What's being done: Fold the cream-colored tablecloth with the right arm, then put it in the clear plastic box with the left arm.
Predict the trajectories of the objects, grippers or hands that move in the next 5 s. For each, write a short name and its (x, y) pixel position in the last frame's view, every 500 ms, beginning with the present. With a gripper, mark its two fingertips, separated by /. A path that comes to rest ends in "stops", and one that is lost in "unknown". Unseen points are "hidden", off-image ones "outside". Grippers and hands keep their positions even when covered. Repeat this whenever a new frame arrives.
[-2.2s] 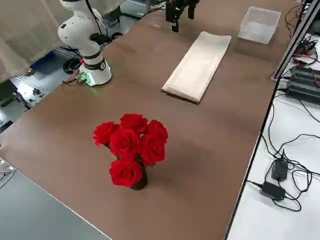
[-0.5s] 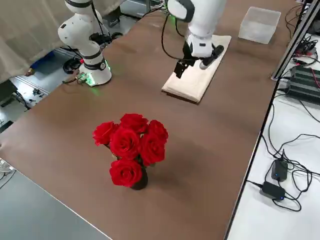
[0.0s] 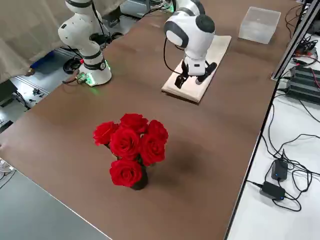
robot's right gripper: (179, 87)/(189, 76) (178, 95)/(188, 85) (181, 97)/(190, 87) (181, 101)/(190, 91) (178, 101)/(186, 91) (178, 101)/(186, 91) (179, 99)/(186, 89) (182, 95)/(186, 90) (184, 93)/(186, 91) (185, 92)/(186, 92) (188, 91)/(188, 90)

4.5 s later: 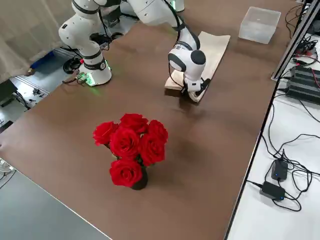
cream-colored tablecloth: (198, 65) (200, 64) (200, 61) (200, 58) (200, 55) (201, 51) (201, 48) (201, 44) (202, 45) stops
robot's right gripper: (185, 92)/(186, 92) (188, 91)/(188, 90) (191, 84)/(191, 84) (191, 75)/(191, 75) (193, 63)/(193, 63) (196, 48)/(196, 48) (199, 38)/(199, 38) (200, 29)/(200, 29) (200, 28)/(200, 28) (204, 32)/(204, 32) (204, 30)/(204, 30)

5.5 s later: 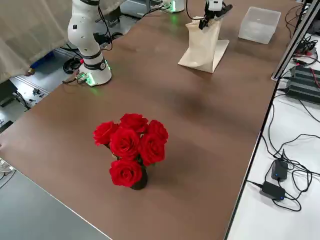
robot's right gripper: (205, 29)/(205, 29) (205, 28)/(205, 28) (206, 28)/(206, 28) (205, 28)/(205, 28) (207, 26)/(207, 26) (208, 26)/(208, 26) (207, 33)/(207, 33) (208, 36)/(208, 36) (208, 39)/(208, 38) stops

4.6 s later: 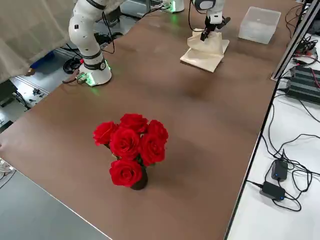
robot's right gripper: (206, 40)/(206, 40) (205, 39)/(205, 39) (205, 39)/(205, 38) (203, 41)/(205, 39) (203, 40)/(205, 37) (204, 36)/(205, 35) (204, 35)/(206, 34) (206, 33)/(208, 31) (208, 26)/(210, 24) (212, 30)/(214, 28) (214, 31)/(216, 29)

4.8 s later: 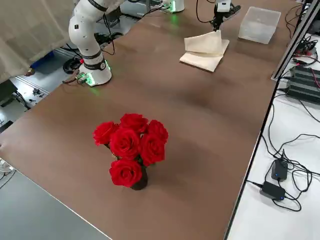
robot's left gripper: outside outside outside outside outside outside outside (223, 25)/(226, 24) (224, 34)/(226, 33) (221, 40)/(224, 39) (221, 41)/(223, 40)
robot's right gripper: (215, 31)/(217, 29) (213, 34)/(215, 33) (214, 35)/(216, 33) (216, 33)/(218, 31) (220, 34)/(222, 32) (220, 32)/(222, 30) (215, 40)/(218, 38) (207, 45)/(211, 42) (192, 40)/(200, 33) (180, 38)/(193, 26) (176, 42)/(188, 29)

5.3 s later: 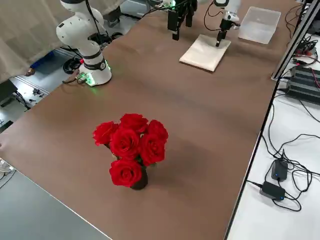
cream-colored tablecloth: (206, 53) (207, 45) (209, 37) (211, 29) (206, 33) (200, 37) (195, 40) (195, 41) stops
robot's left gripper: (218, 43)/(220, 42) (217, 42)/(217, 42) (220, 29)/(221, 28) (222, 16)/(222, 15) (208, 24)/(209, 24) (198, 35)/(198, 34) (195, 38)/(197, 34) (199, 35)/(203, 27) (203, 25)/(210, 20) (213, 18)/(220, 19) (210, 24)/(216, 27)
robot's right gripper: (176, 40)/(188, 27) (180, 47)/(191, 35) (182, 52)/(193, 40) (184, 47)/(194, 35) (180, 50)/(192, 37) stops

